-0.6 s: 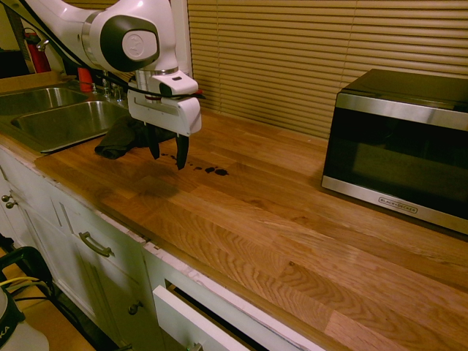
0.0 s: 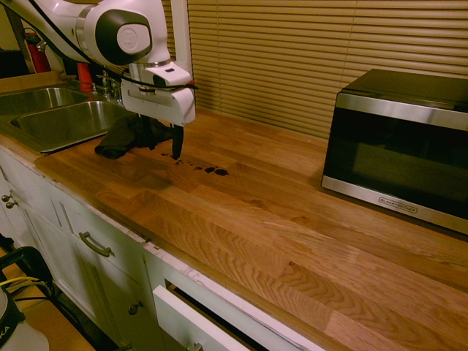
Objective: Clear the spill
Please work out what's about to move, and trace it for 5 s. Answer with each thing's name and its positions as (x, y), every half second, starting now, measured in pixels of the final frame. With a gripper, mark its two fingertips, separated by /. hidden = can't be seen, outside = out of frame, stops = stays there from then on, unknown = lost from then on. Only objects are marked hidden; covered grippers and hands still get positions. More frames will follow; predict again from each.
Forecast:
dark cloth: (134, 135) (134, 135) (134, 135) (134, 135) (134, 135) (134, 135) (135, 135) (142, 137) (154, 141) (177, 148) (207, 158)
robot gripper: (151, 150)/(175, 160) (138, 136)/(161, 144) (124, 122)/(146, 129) (113, 112)/(135, 118) (115, 122)/(136, 128) (117, 128)/(138, 134) (122, 131)/(136, 135) (133, 134)/(142, 137) (148, 136)/(155, 139) (172, 141)/(179, 144) (202, 151)/(209, 154)

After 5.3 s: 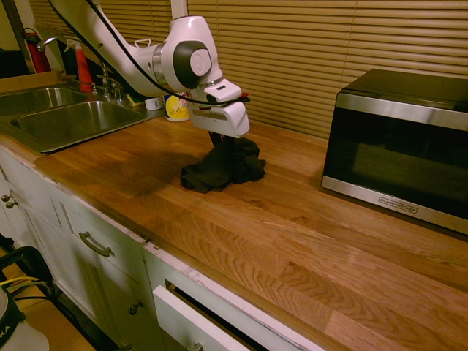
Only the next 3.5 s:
dark cloth: (224, 165) (211, 160) (198, 155) (185, 150) (170, 144) (156, 139) (143, 135) (141, 135)
robot gripper: (219, 156)/(226, 159) (204, 150)/(210, 153) (188, 144)/(195, 146) (172, 138)/(179, 140) (157, 134)/(164, 136) (142, 129)/(149, 131) (129, 125)/(136, 127) (127, 122)/(137, 123)

